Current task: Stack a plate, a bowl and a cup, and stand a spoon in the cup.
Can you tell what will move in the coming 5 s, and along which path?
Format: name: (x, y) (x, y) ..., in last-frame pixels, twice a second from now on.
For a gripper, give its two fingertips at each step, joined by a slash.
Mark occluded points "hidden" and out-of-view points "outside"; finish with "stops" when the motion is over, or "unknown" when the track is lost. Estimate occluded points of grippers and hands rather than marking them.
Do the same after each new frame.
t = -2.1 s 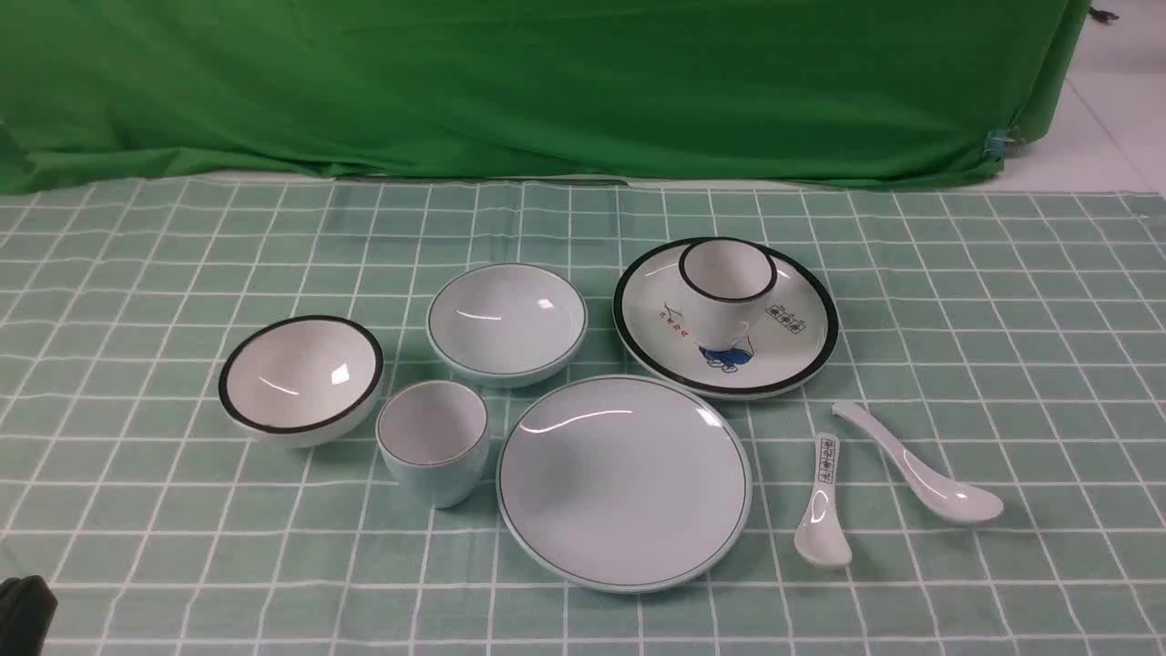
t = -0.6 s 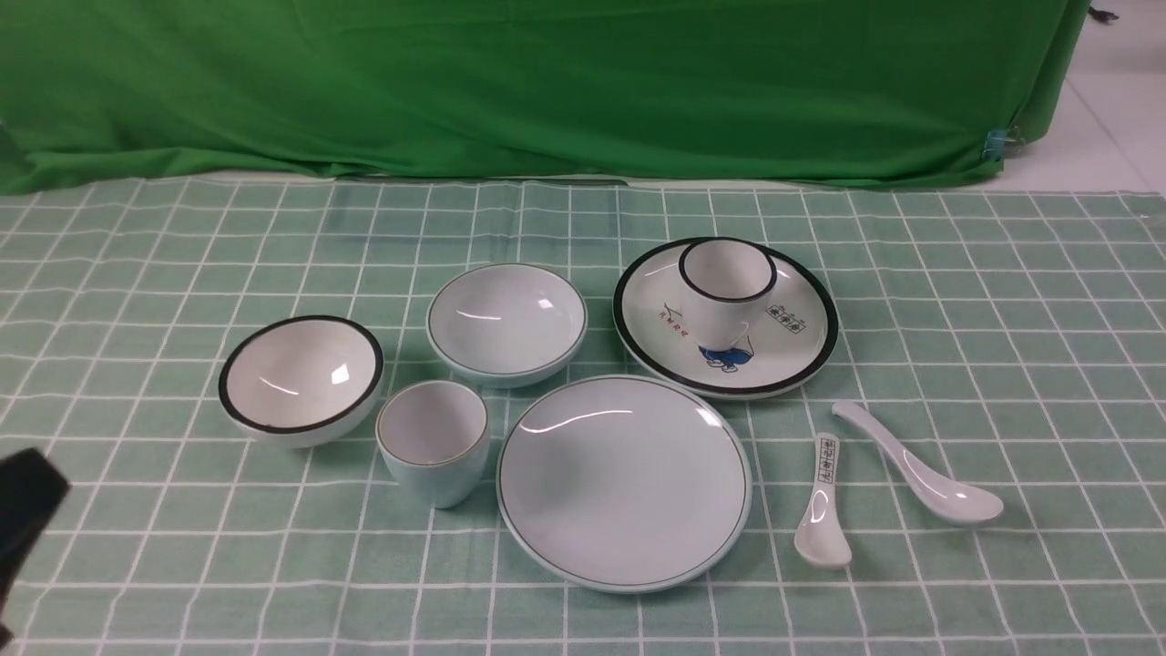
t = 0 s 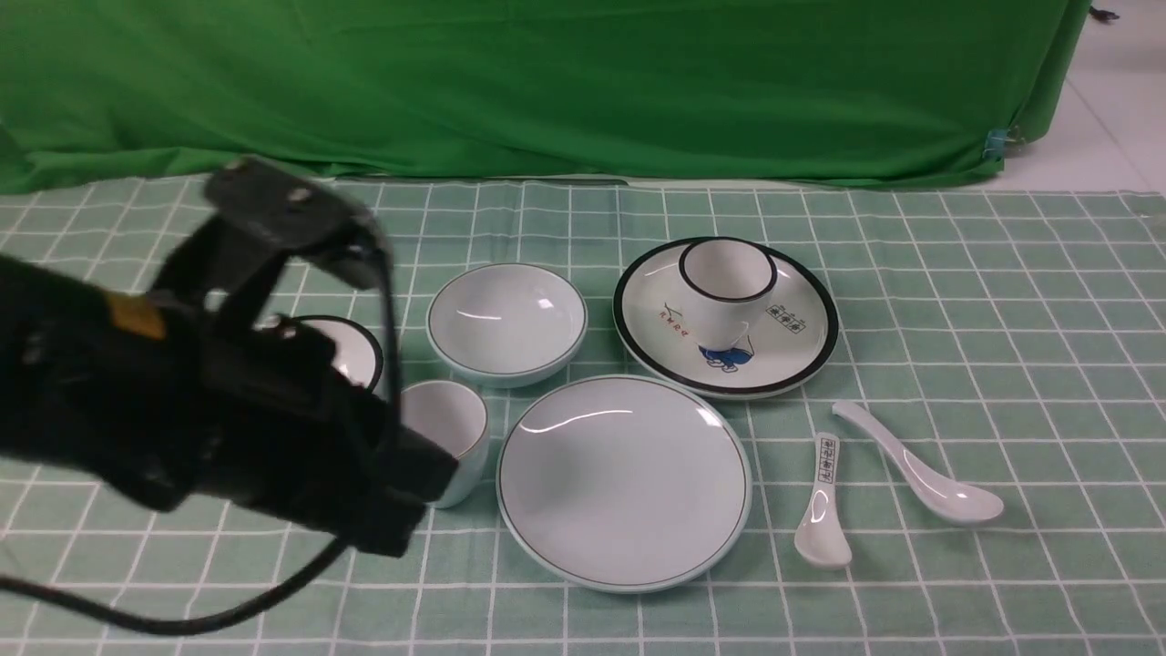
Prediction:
pale blue bowl: (507, 324) (507, 324) (507, 324) (507, 324) (502, 317) (530, 345) (581, 401) (609, 439) (612, 453) stops
robot's left gripper: (413, 468)/(415, 470) (528, 371)/(530, 373) (536, 318)/(546, 328) (547, 335)/(575, 368) (548, 356)/(561, 372) (578, 297)/(580, 299) (626, 433)/(628, 437) (653, 505)/(654, 509) (646, 513)/(654, 538) (557, 386)/(593, 459) (444, 409)/(466, 453)

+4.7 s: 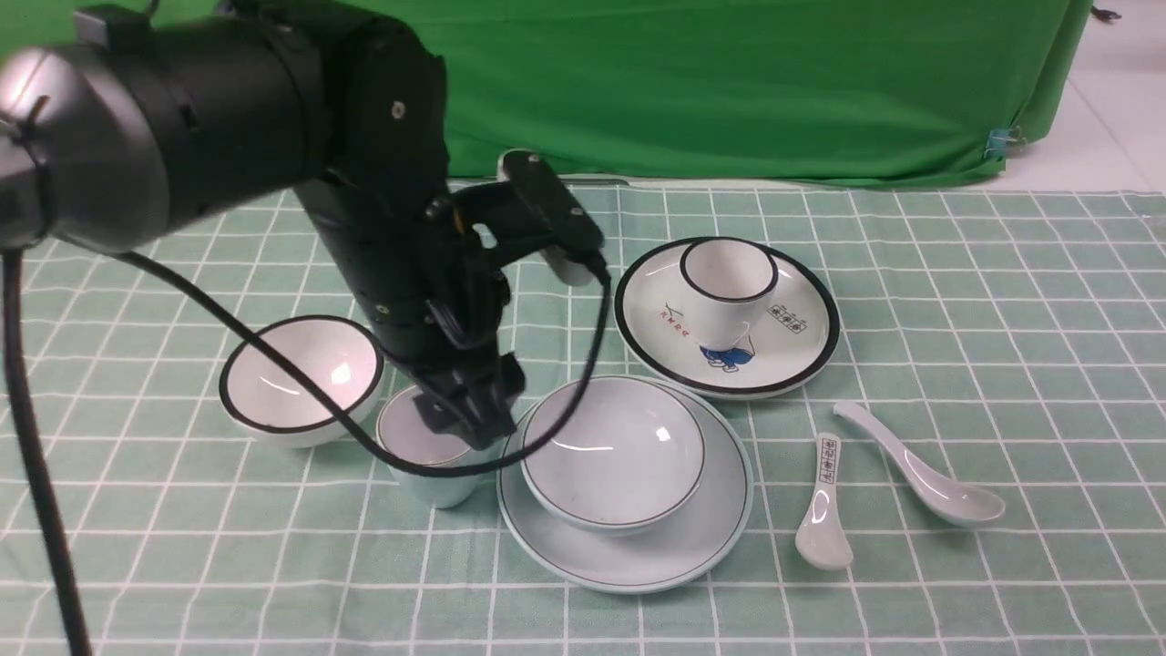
pale blue cup: (434, 443) (434, 443) (520, 429) (596, 417) (610, 421) stops
plain white ceramic spoon: (924, 470) (924, 470) (924, 470) (924, 470) (924, 470) (924, 470) (924, 470) (924, 470) (927, 473) (919, 464) (803, 376)
robot's left gripper: (465, 381)/(491, 432) (450, 444)/(471, 486) (460, 454)/(462, 457) (618, 468)/(619, 472) (625, 463)/(626, 467) (620, 445)/(631, 481) (636, 287)/(681, 336) (457, 410)/(457, 411) (353, 401)/(354, 403) (356, 414)/(357, 415) (355, 432)/(357, 433)
robot's right gripper: outside outside outside outside outside outside (962, 518)/(1015, 471) (893, 442)/(933, 412) (851, 434)/(886, 409) (874, 427)/(890, 416) (778, 286)/(804, 274)

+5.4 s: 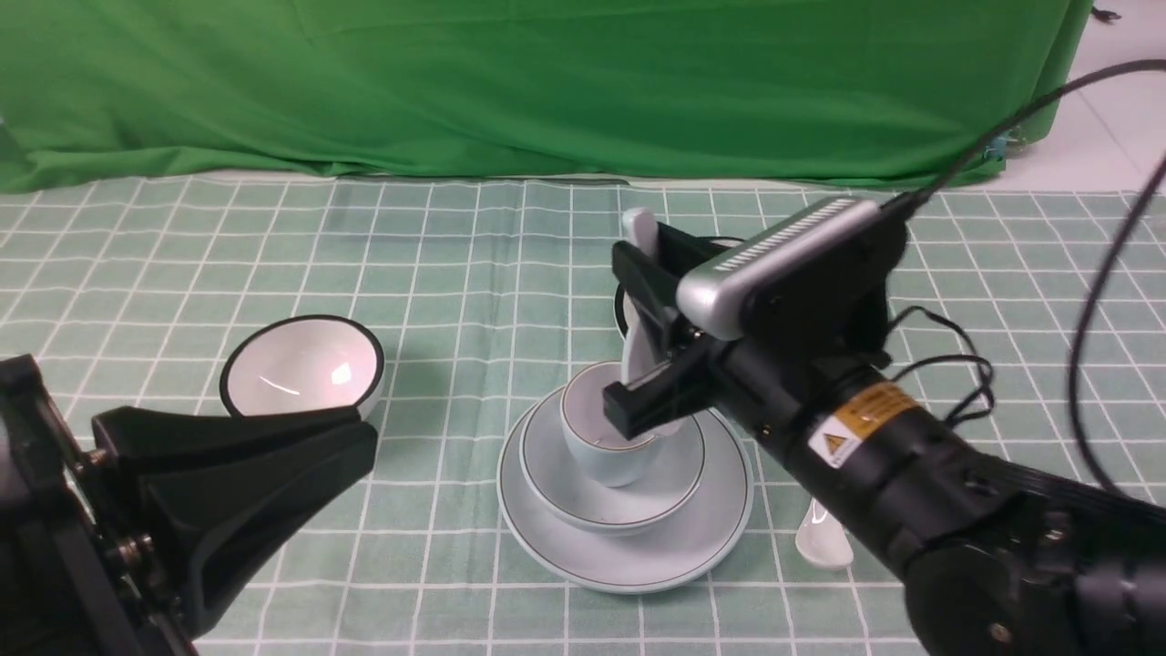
plain white ceramic spoon: (643, 321) (614, 321) (609, 361) (603, 374) stops
robot's left gripper: (356, 439)/(357, 441) (355, 449)/(357, 451) (355, 449)/(357, 451) (326, 441)/(328, 443) (256, 543)/(257, 545) outside outside outside outside outside (50, 604)/(53, 604)
robot's right gripper: (627, 250)/(656, 234) (588, 253)/(613, 239) (578, 310)/(604, 294) (583, 307)/(630, 277) (783, 537)/(811, 507) (928, 650)/(943, 631) outside outside outside stops

